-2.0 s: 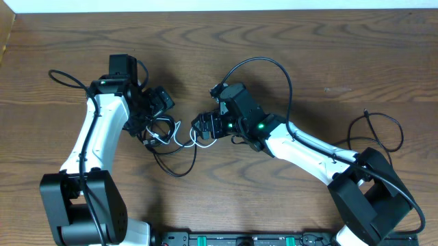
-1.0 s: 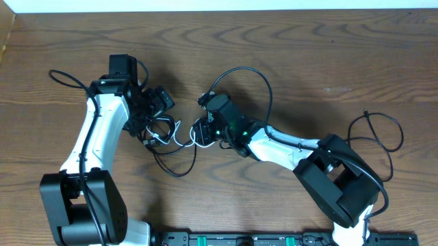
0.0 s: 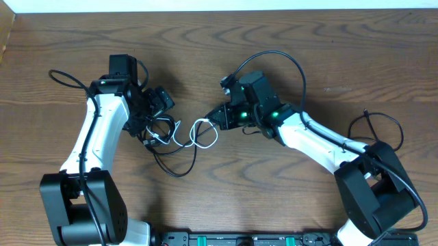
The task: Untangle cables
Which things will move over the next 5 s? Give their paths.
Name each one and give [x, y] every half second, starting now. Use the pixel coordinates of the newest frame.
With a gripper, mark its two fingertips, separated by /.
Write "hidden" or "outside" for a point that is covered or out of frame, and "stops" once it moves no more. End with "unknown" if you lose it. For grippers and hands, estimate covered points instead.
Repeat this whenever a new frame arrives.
white cable: [185, 135] [185, 135] [185, 135] [185, 135] [183, 136] [182, 136] [182, 136] [185, 130] [192, 116] [216, 110] [257, 109]
long black cable: [264, 140] [264, 140] [264, 140] [264, 140] [264, 140] [264, 140] [264, 140] [265, 138] [269, 131] [280, 130] [298, 131]
robot's right gripper: [210, 116]/[210, 116] [227, 114]/[227, 114] [218, 115]/[226, 113] [189, 135]/[197, 133] [191, 127]/[197, 128] [186, 128]/[192, 127] [187, 126]/[195, 126] [191, 129]/[194, 129] [198, 102]/[198, 102] [240, 104]/[240, 104] [296, 92]/[296, 92]

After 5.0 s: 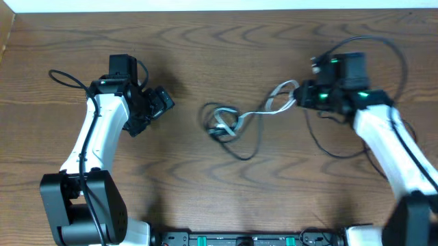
white cable: [257, 109] [276, 106] [286, 103] [292, 89] [306, 90] [302, 84] [283, 106] [266, 111] [248, 127] [248, 127] [258, 122]
long black cable: [298, 131] [321, 126] [327, 128] [334, 123] [340, 122] [342, 122] [342, 125] [338, 128] [327, 132] stops
robot's right gripper: [296, 92]/[296, 92] [290, 88]/[290, 88] [307, 84]/[307, 84] [320, 72]/[320, 72] [331, 93]/[331, 93] [342, 40]/[342, 40] [284, 74]/[284, 74] [280, 105]/[280, 105] [248, 161]/[248, 161] [230, 165]/[235, 156] [233, 114]/[259, 99]

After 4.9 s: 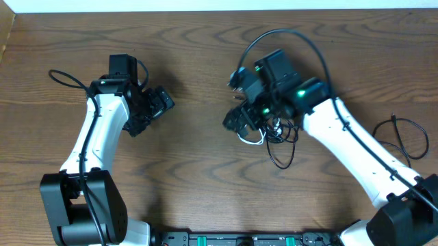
white cable: [258, 122] [258, 122] [258, 122] [258, 122] [259, 123] [256, 124] [253, 121] [239, 129] [227, 128] [220, 129] [219, 130]
long black cable: [326, 135] [326, 135] [326, 135] [326, 135] [326, 135] [326, 135] [325, 137] [318, 142] stops
robot's left gripper: [146, 124]/[171, 105] [151, 121]/[175, 101] [208, 108]/[241, 99] [237, 107]/[250, 103] [247, 119]/[256, 117] [250, 101]/[251, 100] [235, 56]/[236, 56] [208, 84]/[209, 84] [189, 99]/[190, 99] [174, 107]/[175, 107] [176, 108]/[177, 107]
robot's right gripper: [226, 123]/[249, 104] [287, 95]/[316, 97] [313, 96]/[343, 104] [312, 97]/[342, 104] [312, 97]/[342, 105] [305, 104]/[330, 111] [277, 118]/[300, 120] [272, 116]/[295, 118] [262, 122]/[275, 123] [242, 129]/[250, 129] [233, 123]/[247, 124]

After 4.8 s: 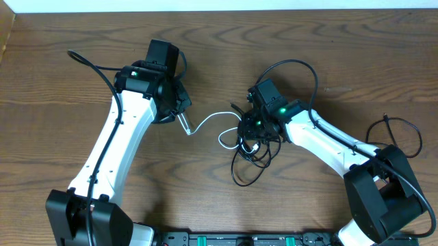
white cable: [219, 130] [219, 130] [220, 131] [226, 132] [231, 132] [229, 132] [227, 131] [227, 131] [227, 131] [228, 130] [236, 121]
long black cable: [316, 143] [316, 143] [319, 144] [327, 143] [330, 140] [328, 141] stops
robot's left gripper: [176, 108]/[177, 107] [176, 108]/[177, 108] [176, 108]/[177, 108] [176, 108]/[177, 108] [173, 108]/[174, 107] [173, 108]/[174, 107] [173, 108]/[174, 107] [173, 108]/[174, 107] [173, 108]/[174, 107] [173, 108]/[174, 107] [182, 110]/[202, 99]
robot's right gripper: [239, 132]/[249, 132] [244, 128]/[257, 130] [231, 152]/[241, 151] [271, 148]/[271, 148] [292, 131]/[300, 131] [267, 126]/[274, 125] [257, 135]/[264, 134] [261, 138]/[265, 137] [260, 137]/[264, 136] [263, 139]/[263, 139] [263, 121]/[263, 121]

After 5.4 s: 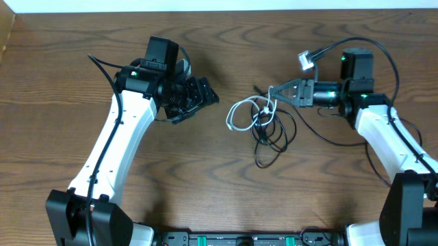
white cable: [253, 111] [262, 89] [317, 72] [409, 66] [424, 104] [435, 134] [435, 134] hidden [435, 134] stops
robot's left gripper: [196, 111]/[218, 99] [195, 111]/[218, 99] [195, 111]/[218, 99] [195, 111]/[218, 99] [194, 113]/[218, 101] [193, 113]/[217, 101] [193, 113]/[217, 101] [189, 112]/[213, 101] [183, 106]/[208, 96] [207, 114]/[233, 109] [219, 123]/[234, 121]
robot's right gripper: [272, 91]/[272, 91] [294, 61]/[294, 61] [360, 18]/[360, 18] outside outside outside outside [382, 106]/[402, 124] [328, 102]/[356, 115] [322, 102]/[351, 115] [322, 102]/[351, 115]

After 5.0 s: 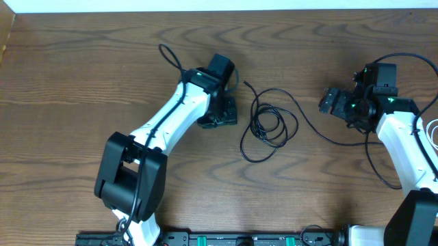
long black cable: [322, 134] [322, 134] [322, 134] [320, 134] [301, 120] [296, 125] [296, 135] stops
robot's left gripper: [219, 123]/[234, 121] [244, 136]/[259, 139] [233, 138]/[248, 141] [232, 148]/[233, 148] [195, 86]/[196, 85] [182, 82]/[184, 81] [201, 124]/[202, 124] [185, 118]/[209, 115] [220, 123]/[243, 122] [208, 130]/[226, 130] [218, 126]/[227, 127]
robot's right gripper: [322, 102]/[351, 115] [322, 102]/[351, 115] [322, 102]/[351, 115] [322, 102]/[351, 115] [322, 102]/[351, 115] [308, 101]/[332, 116] [283, 107]/[302, 115] [280, 107]/[293, 110] [279, 109]/[295, 111] [269, 112]/[285, 113] [263, 118]/[275, 118]

